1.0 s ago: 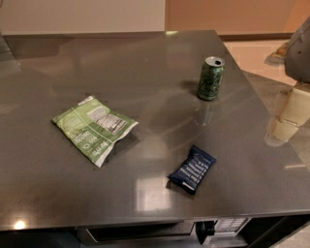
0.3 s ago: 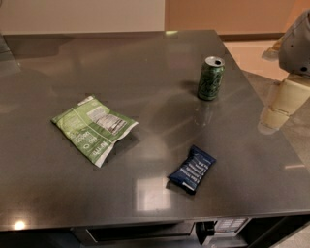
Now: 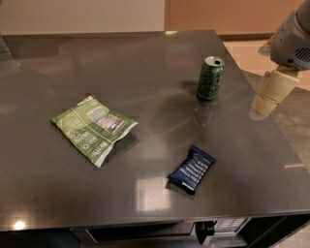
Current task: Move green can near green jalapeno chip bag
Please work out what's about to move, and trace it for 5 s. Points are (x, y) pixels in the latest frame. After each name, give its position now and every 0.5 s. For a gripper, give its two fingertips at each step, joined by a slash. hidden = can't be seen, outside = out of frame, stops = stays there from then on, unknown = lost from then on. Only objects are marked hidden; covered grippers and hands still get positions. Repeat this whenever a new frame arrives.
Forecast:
green soda can: (211, 78) (211, 78) (211, 78) (211, 78) (211, 78) (211, 78) (211, 77) (205, 75) (193, 73) (177, 78) (161, 86)
robot gripper: (255, 116)/(260, 51) (242, 102)/(253, 46) (230, 94)/(242, 47) (218, 87)/(230, 52) (211, 85)/(223, 56) (209, 84)/(220, 60) (208, 79)/(215, 65) (202, 76)/(208, 63) (191, 75)/(196, 61) (175, 80)/(179, 66) (160, 88)/(164, 72)

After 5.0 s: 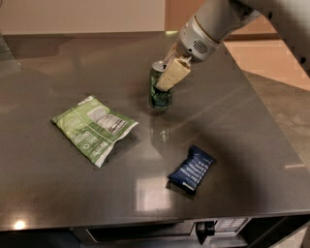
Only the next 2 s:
green soda can: (161, 86) (153, 91) (145, 97) (140, 101) (140, 102)
robot gripper: (160, 88)/(164, 72) (152, 93)/(156, 77) (144, 99)/(147, 82) (138, 104)/(142, 85) (137, 105)/(141, 83)

